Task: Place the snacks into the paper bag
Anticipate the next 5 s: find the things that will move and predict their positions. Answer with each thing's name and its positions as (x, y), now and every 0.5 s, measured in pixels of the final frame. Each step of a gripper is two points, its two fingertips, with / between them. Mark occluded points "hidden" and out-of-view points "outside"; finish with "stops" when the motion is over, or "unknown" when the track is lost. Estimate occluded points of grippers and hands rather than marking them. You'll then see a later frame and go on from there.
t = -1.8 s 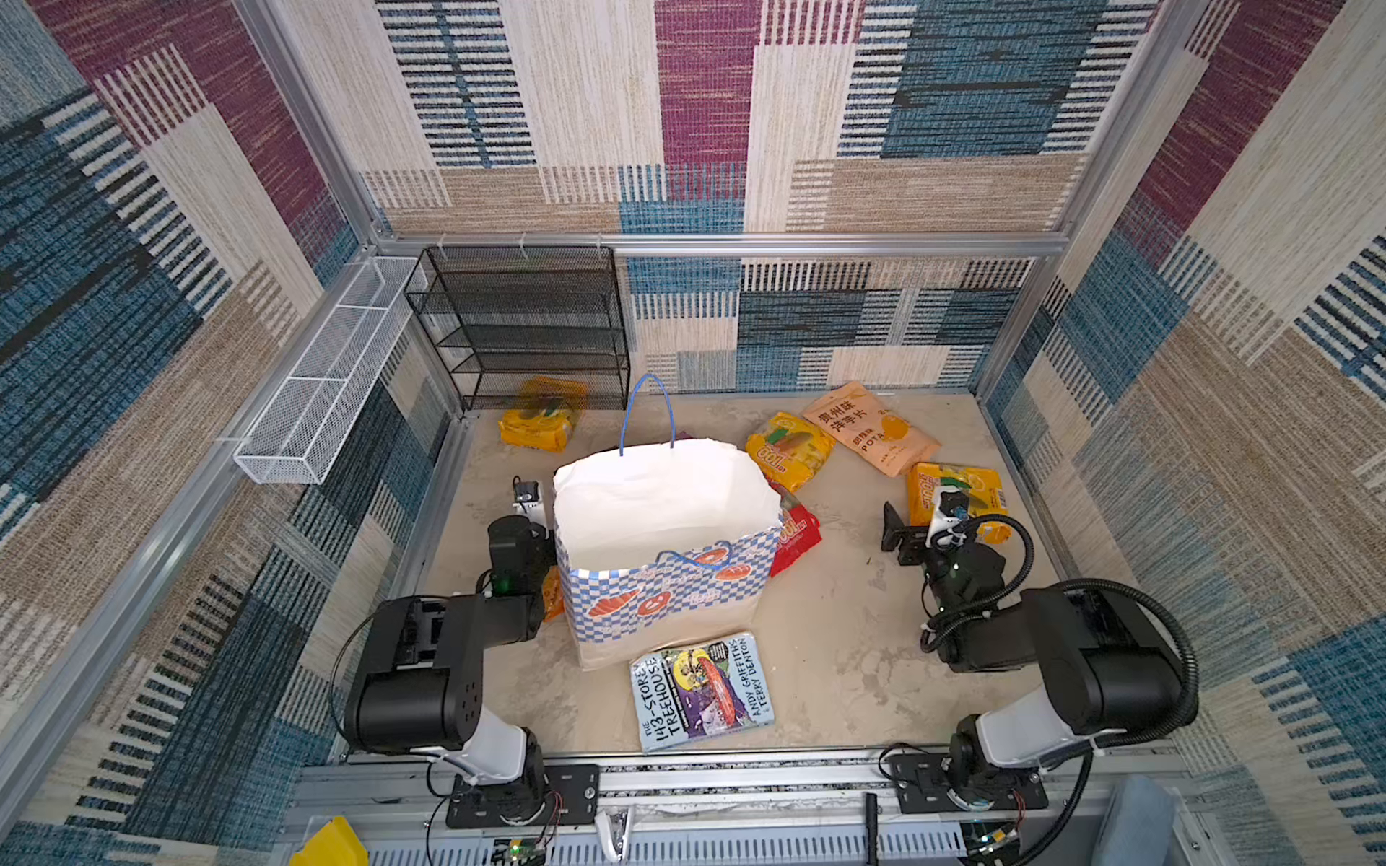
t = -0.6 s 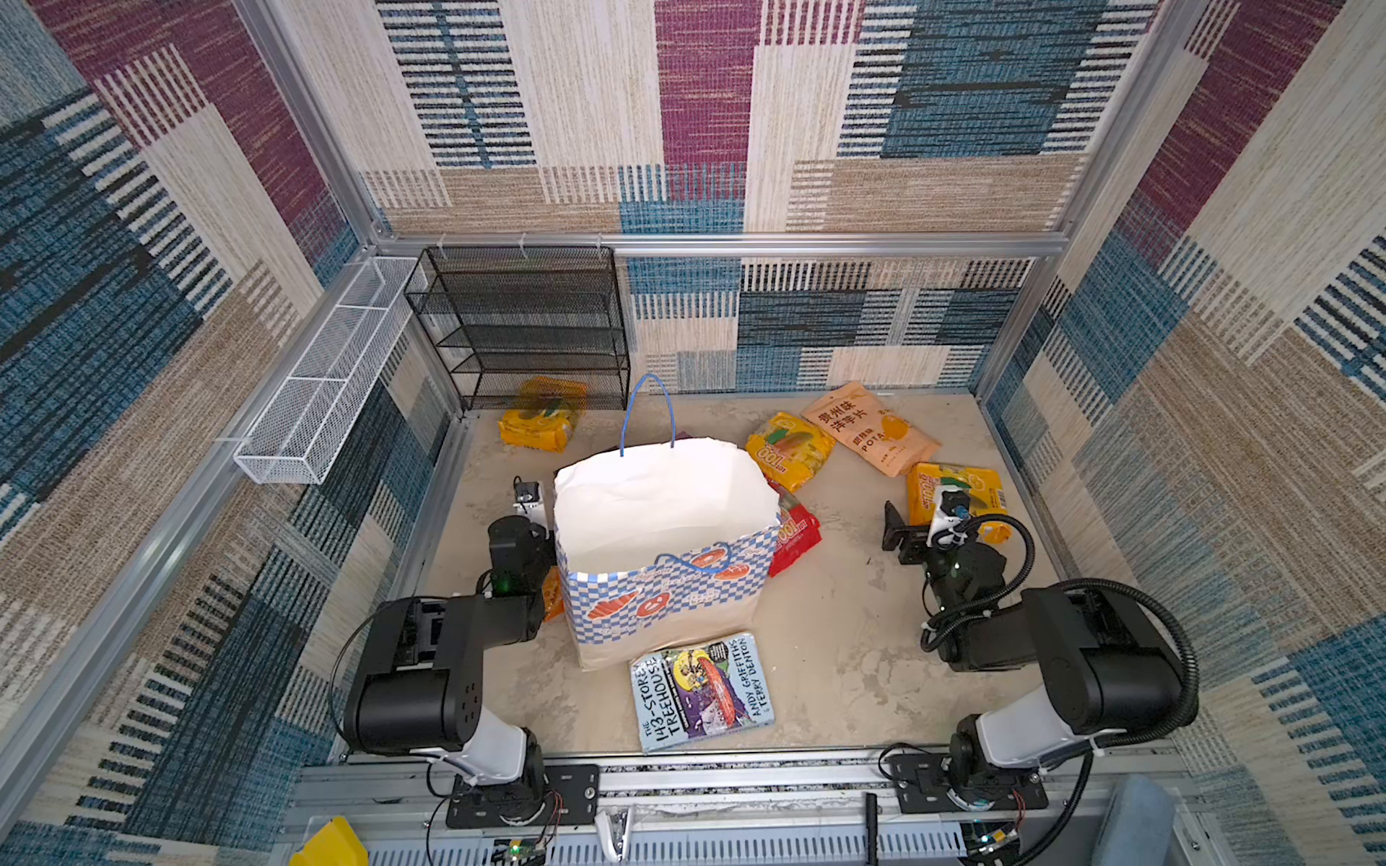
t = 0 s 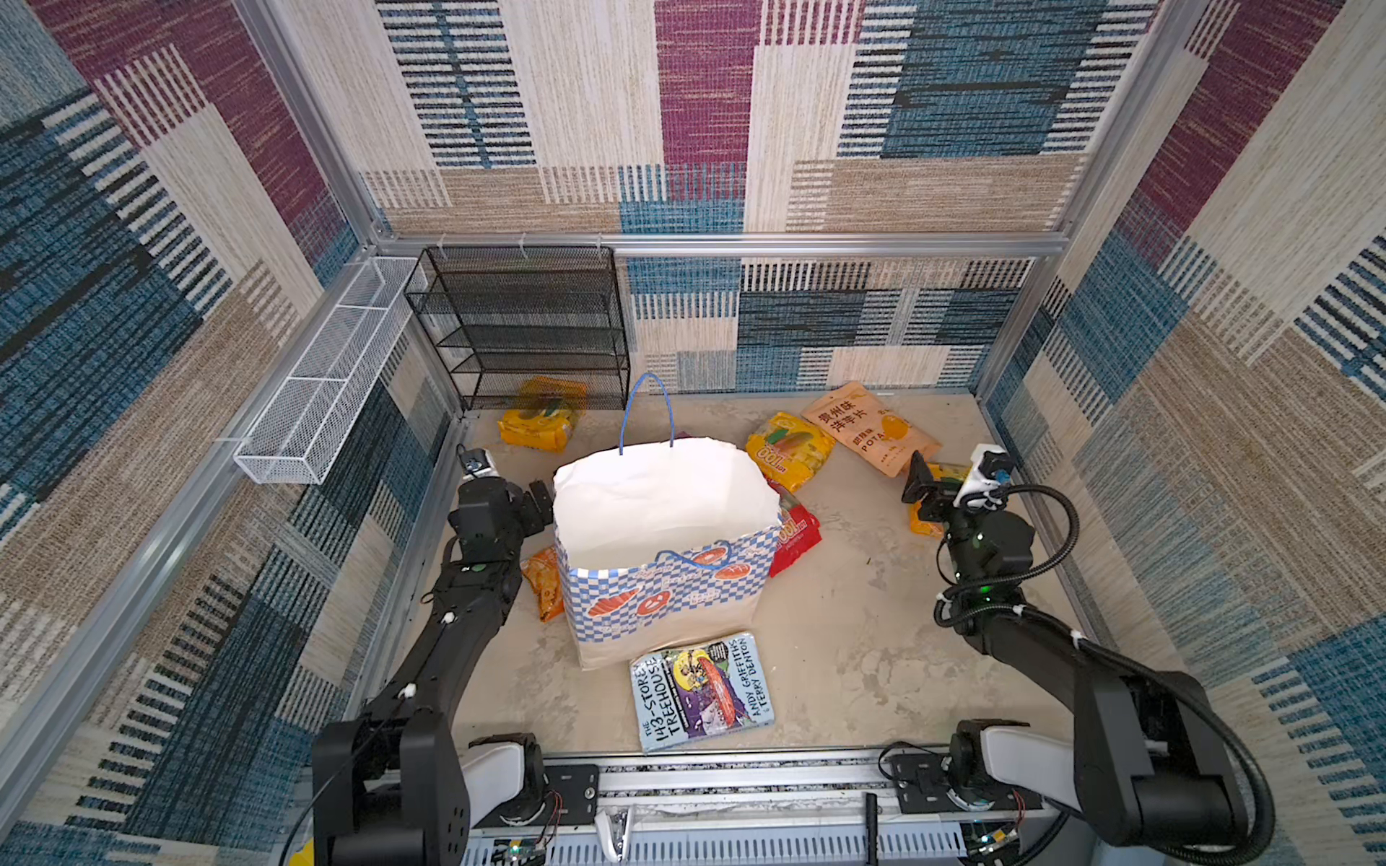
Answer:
blue checkered paper bag: (665, 546) (665, 546) (665, 546) (667, 546) (673, 535) (665, 481) (679, 445) (685, 467) (683, 483) stops
yellow boxy snack pack: (957, 500) (957, 500) (957, 500) (957, 500) (957, 500) (957, 500) (957, 500) (957, 502) (959, 502) (950, 501) (926, 478)
robot's left gripper: (481, 506)/(537, 486) (468, 460)/(529, 435) (600, 412)/(654, 438) (618, 434)/(650, 456) (647, 445)/(649, 445) (638, 385)/(640, 385) (591, 378)/(592, 377) (612, 420)/(613, 419) (618, 444)/(620, 444) stops
robot's right gripper: (918, 454)/(976, 461) (928, 428)/(968, 457) (912, 442)/(949, 463) (900, 459)/(936, 478) (900, 457)/(936, 480) (908, 442)/(950, 471) (903, 463)/(948, 495) (902, 479)/(947, 504) (915, 492)/(940, 503) (924, 492)/(926, 493) (930, 459)/(932, 460)

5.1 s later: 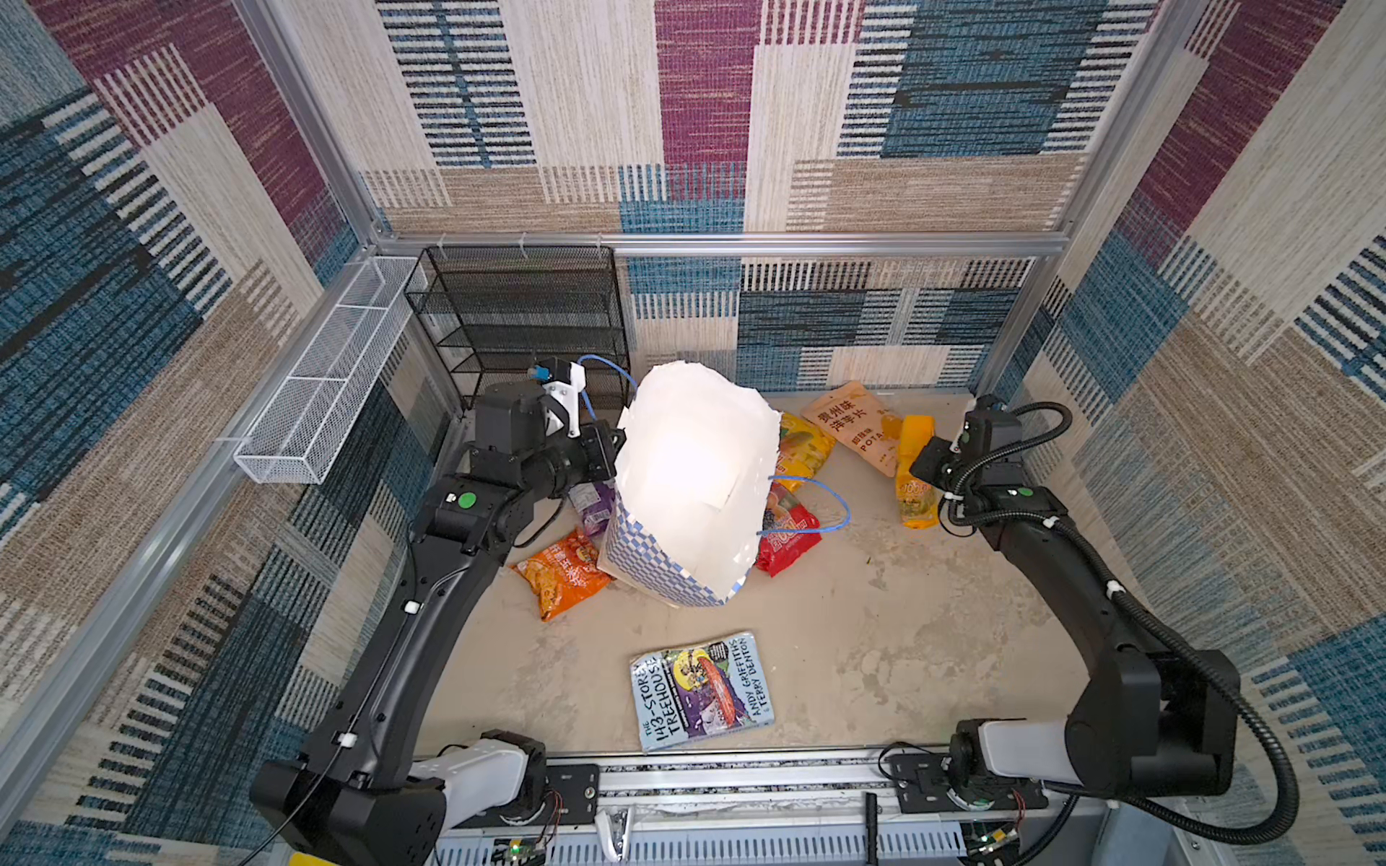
blue checkered paper bag: (689, 485) (694, 480) (698, 488) (695, 498) (691, 502) (665, 543) (638, 551) (630, 550) (630, 541) (611, 516) (611, 512)
yellow boxy snack pack: (920, 472) (916, 423) (867, 367) (774, 357) (731, 423) (669, 572) (631, 577) (624, 578) stops
small orange snack bag: (565, 574) (565, 574) (565, 574) (565, 574) (565, 574) (557, 574) (520, 568) stops
robot's left gripper: (622, 436)/(623, 435) (625, 431)/(626, 430) (629, 430)/(631, 430) (627, 436)/(629, 436) (620, 438)/(621, 438) (610, 440)/(611, 439) (609, 441)/(611, 440) (604, 438)/(605, 438) (600, 436)/(601, 436) (589, 438)/(591, 437) (581, 454)/(583, 454)
robot's right gripper: (930, 453)/(932, 453) (928, 410)/(930, 411) (889, 333)/(891, 333) (809, 311)/(811, 310) (725, 388)/(726, 387) (703, 428)/(705, 428) (717, 430)/(762, 419) (690, 580)/(732, 567) (706, 581)/(709, 581) (663, 502)/(665, 502) (670, 495)/(671, 495)

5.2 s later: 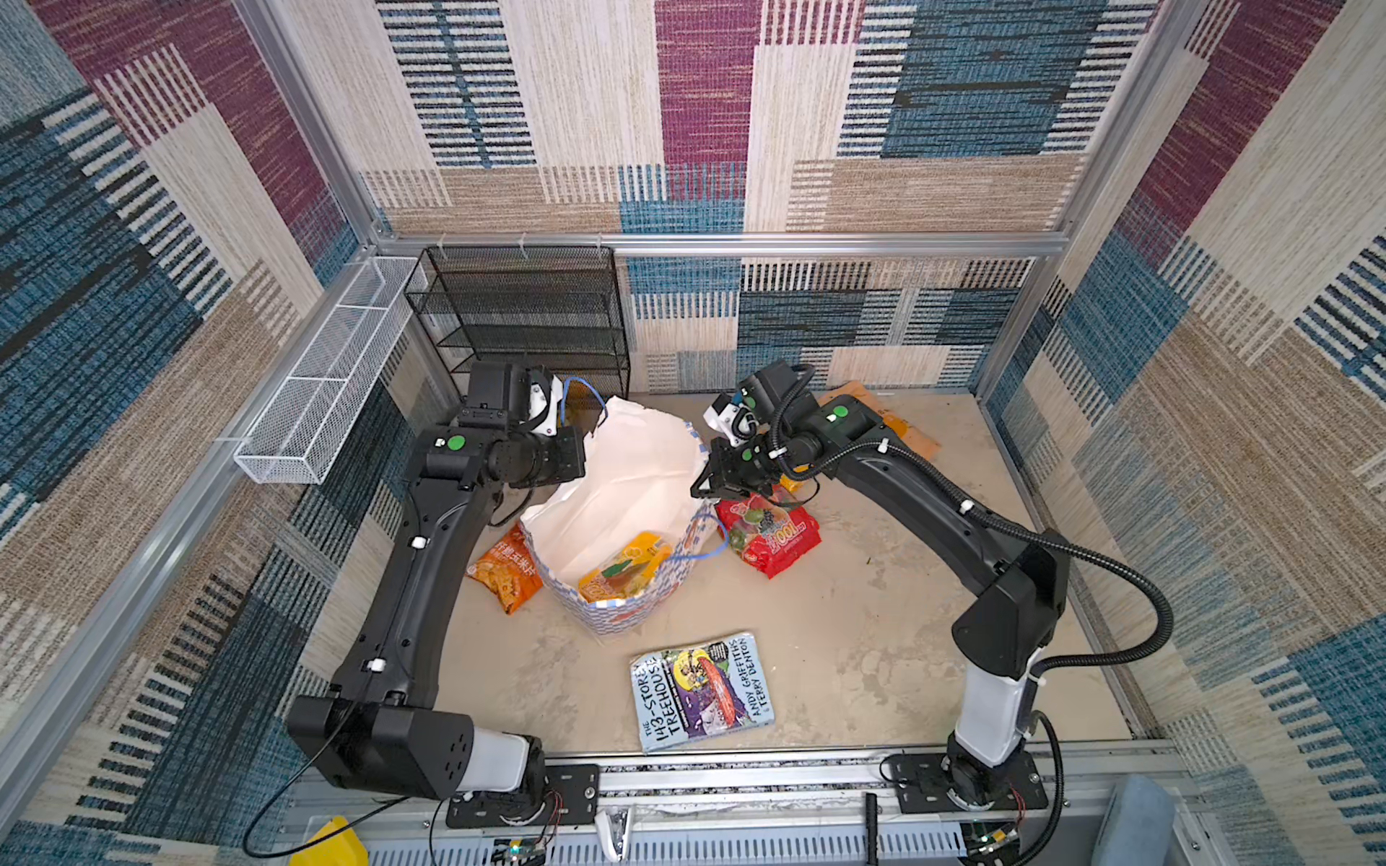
yellow mango candy bag: (788, 450) (788, 450) (788, 450) (787, 450) (783, 450) (790, 441) (785, 396) (749, 342) (642, 424) (620, 493) (620, 515)
robot's left gripper: (580, 458)/(581, 458) (566, 466)/(568, 466) (567, 465)/(568, 465) (549, 464)/(551, 464) stops
robot's right gripper: (691, 492)/(693, 493) (686, 395)/(731, 403) (808, 430)/(847, 456) (792, 449)/(822, 472) (797, 460)/(805, 468) (803, 451)/(805, 454) (823, 389)/(826, 391) (760, 339)/(763, 339) (659, 431)/(662, 430) (631, 493)/(635, 492) (618, 506)/(622, 506)

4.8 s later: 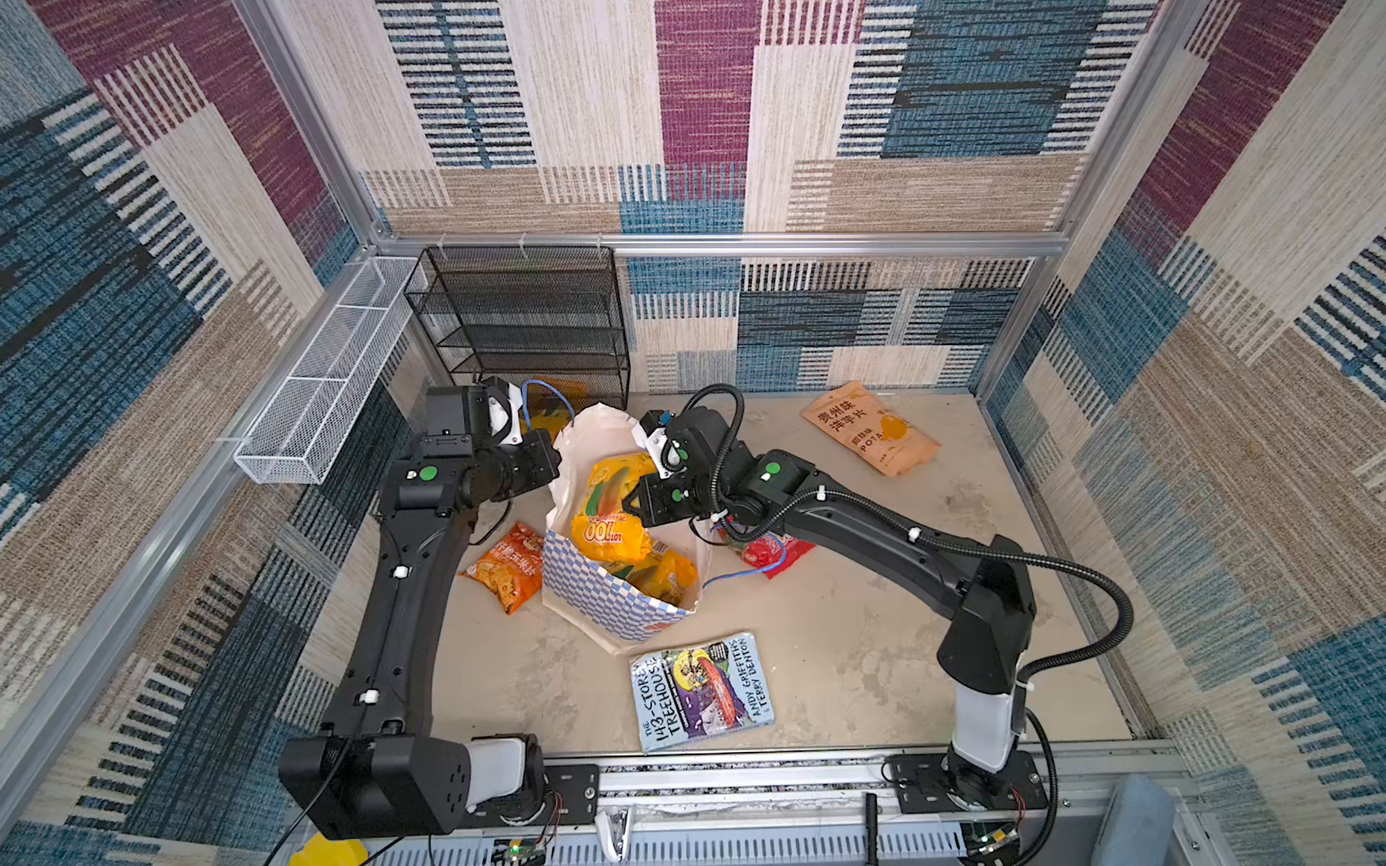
yellow mango candy bag: (615, 509) (627, 523) (638, 538) stops
peach potato chip pouch: (871, 429) (871, 429) (871, 429) (871, 429) (871, 429) (871, 429) (867, 429) (863, 430) (875, 416) (871, 371) (812, 324)
robot's right gripper: (625, 503)/(628, 502) (625, 502)/(629, 502) (617, 456)/(655, 457) (746, 364)/(792, 372) (884, 411)/(916, 439) (898, 437)/(916, 461) (891, 441)/(904, 457) (888, 452)/(894, 460) (893, 447)/(894, 448) (901, 387)/(902, 387) (843, 352)/(844, 353)

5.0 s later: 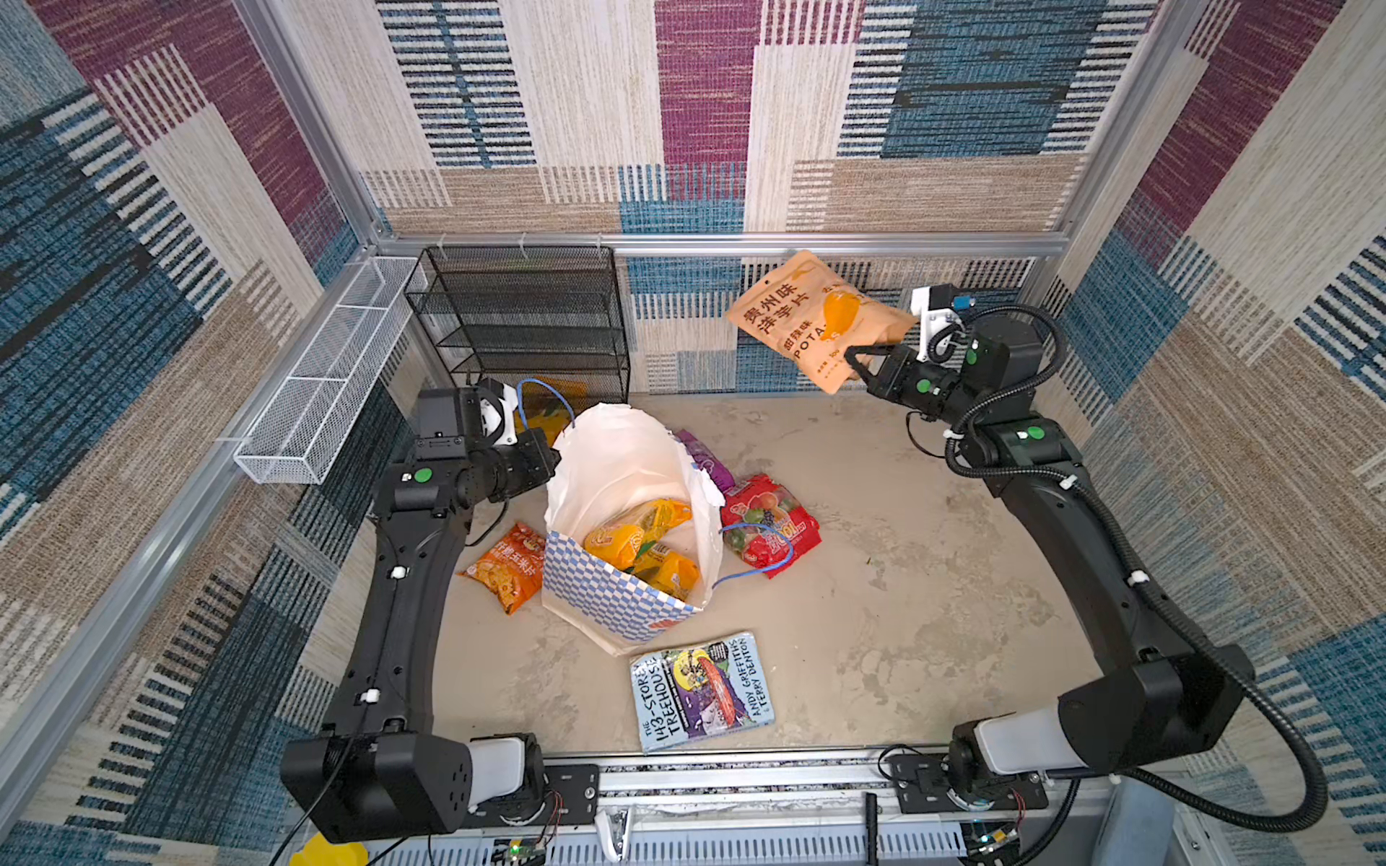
blue checkered paper bag: (630, 528) (630, 528) (630, 528) (632, 530) (634, 532) (635, 531) (633, 529) (650, 507) (670, 482) (679, 498) (684, 502)
yellow boxy snack pack: (648, 580) (648, 580) (648, 580) (651, 582) hidden hidden hidden hidden hidden (697, 533) (699, 533)
yellow mango candy bag: (639, 539) (639, 539) (639, 539) (641, 541) (644, 543) (645, 543) (644, 543) (660, 528) (679, 510) (686, 497) (688, 497)
peach potato chip pouch: (819, 320) (721, 378) (686, 456) (660, 494) (645, 530) (639, 550) (637, 550) (661, 523) (689, 491) (687, 514) (689, 517)
robot's left gripper: (557, 457)/(558, 456) (555, 456)/(557, 456) (550, 457)/(552, 456) (549, 456)/(551, 456) (549, 456)/(550, 455) (546, 456)/(548, 455) (547, 456)/(548, 455) (551, 452)/(552, 452) (584, 425)/(585, 424) (584, 452)/(608, 441) (561, 414)/(614, 410)
robot's right gripper: (849, 351)/(850, 352) (767, 399)/(768, 398) (733, 484)/(735, 483) (696, 510)/(698, 509) (676, 497)/(698, 478) (719, 473)/(779, 448) (751, 520)/(797, 514) (742, 534)/(743, 534) (751, 399)/(752, 399) (764, 424)/(766, 424) (762, 429)/(763, 429)

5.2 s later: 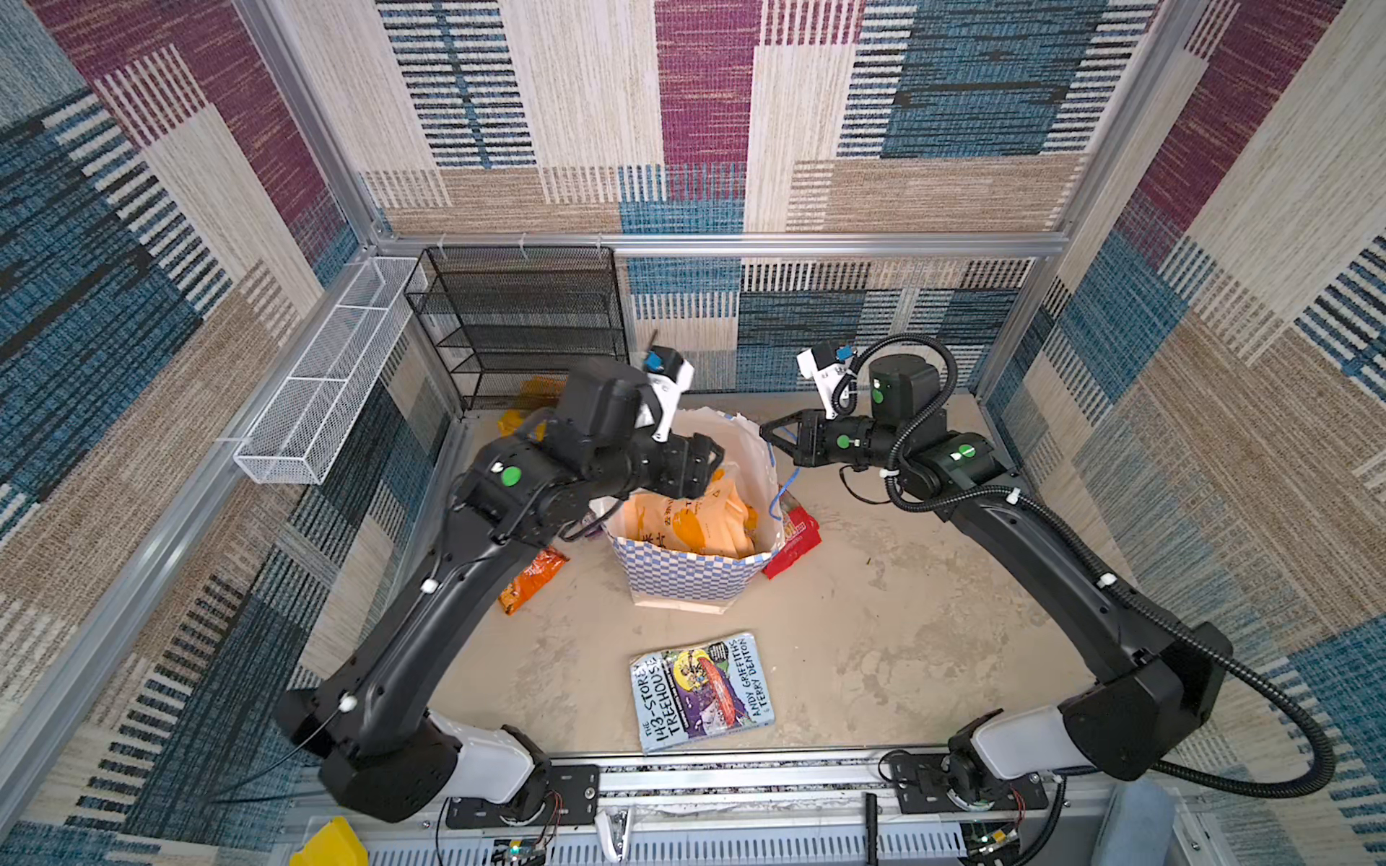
peach potato chip pouch: (691, 517) (692, 520) (693, 517) (693, 504) (693, 491) (692, 486) (687, 497) stops
robot's left gripper: (671, 440)/(719, 453) (715, 498)/(749, 508) (717, 480)/(719, 481) (706, 478)/(708, 479) (732, 490)/(733, 492) (674, 469)/(724, 524) (573, 421)/(649, 444) (512, 458)/(582, 454) (571, 443)/(572, 443) (585, 452)/(586, 452) (594, 448)/(595, 448)
robot's right gripper: (762, 430)/(763, 430) (763, 434)/(765, 434) (764, 433)/(766, 433) (764, 434)/(766, 434) (765, 432)/(766, 432) (766, 431)/(767, 431) (769, 429)/(771, 429) (770, 431)/(772, 431) (767, 426)/(785, 425) (787, 446)/(831, 446) (782, 497)/(784, 497)

